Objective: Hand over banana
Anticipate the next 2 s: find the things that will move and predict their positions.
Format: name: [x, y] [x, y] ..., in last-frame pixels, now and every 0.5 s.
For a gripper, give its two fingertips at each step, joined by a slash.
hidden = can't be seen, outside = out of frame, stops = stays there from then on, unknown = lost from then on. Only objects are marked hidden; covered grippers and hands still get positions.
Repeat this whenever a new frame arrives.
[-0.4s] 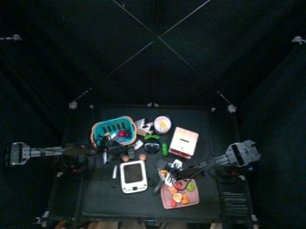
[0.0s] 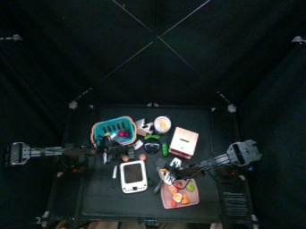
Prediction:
yellow banana: [165, 172] [153, 163] [148, 159] stops
left gripper: [134, 158]/[133, 147] [135, 159]/[135, 147] [138, 160]/[139, 149] [142, 162]/[142, 151] [143, 162]/[144, 151]
right gripper: [164, 174]/[167, 170] [153, 165]/[156, 161] [148, 162]/[151, 157] stops

